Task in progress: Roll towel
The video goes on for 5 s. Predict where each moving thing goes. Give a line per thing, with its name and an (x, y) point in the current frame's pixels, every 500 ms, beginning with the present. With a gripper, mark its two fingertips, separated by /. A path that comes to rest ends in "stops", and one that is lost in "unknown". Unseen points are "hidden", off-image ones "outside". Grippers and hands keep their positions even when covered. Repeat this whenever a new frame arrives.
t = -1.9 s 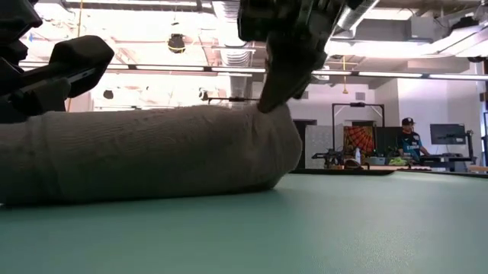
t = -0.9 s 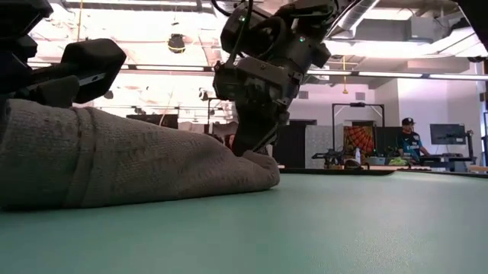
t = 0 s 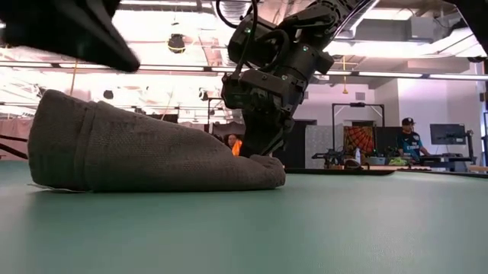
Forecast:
grey towel: (149, 152) (149, 155) (160, 168) (160, 170) (162, 167) (191, 167) (211, 167) (217, 168) (217, 172) (218, 174) (221, 175)
robot's left gripper: (140, 59)/(140, 59) (141, 123)/(141, 123) (125, 171)/(125, 171) (114, 184)/(114, 184) (115, 185)/(115, 185) (139, 184)/(139, 184) (164, 182)/(164, 182) (173, 177)/(173, 177) (181, 171)/(181, 171) (192, 127)/(192, 127) (202, 138)/(202, 138)
robot's right gripper: (247, 182)/(247, 183) (248, 183)/(248, 184) (251, 185)/(251, 186) (256, 173)/(258, 173) (239, 115)/(242, 116) (224, 84)/(224, 84) (237, 100)/(237, 100) (254, 112)/(254, 113) (247, 166)/(247, 166) (268, 209)/(268, 209) (270, 210)/(270, 209)

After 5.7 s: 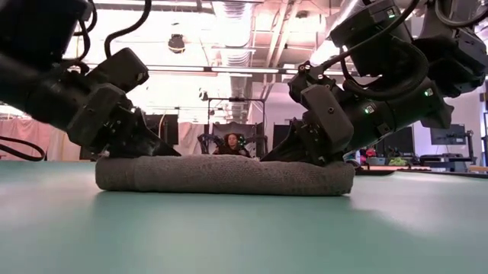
grey towel: (225, 175) (231, 175) (234, 177) (240, 178) (262, 174) (274, 172) stops
robot's left gripper: (177, 166)/(177, 166) (178, 193)/(178, 193) (171, 198)/(171, 198) (177, 187)/(177, 187) (185, 146)/(185, 146) (191, 84)/(191, 84) outside outside outside outside (104, 6)/(104, 6)
robot's right gripper: (272, 213)/(272, 213) (285, 227)/(285, 227) (294, 231)/(294, 231) (292, 210)/(293, 210) (304, 157)/(304, 156) (305, 73)/(304, 75) outside outside outside outside outside

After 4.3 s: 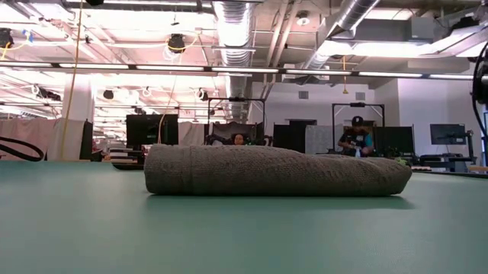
robot's left gripper: outside outside (110, 51)/(110, 51) (102, 44)/(102, 44) (95, 52)/(95, 52) (107, 57)/(107, 57) (105, 55)/(105, 55) (112, 62)/(112, 62) stops
robot's right gripper: outside outside (475, 1)/(466, 8) (439, 39)/(434, 43) (407, 52)/(405, 55) (386, 67)/(385, 69) (382, 68)/(381, 69) (378, 74)/(377, 75) stops

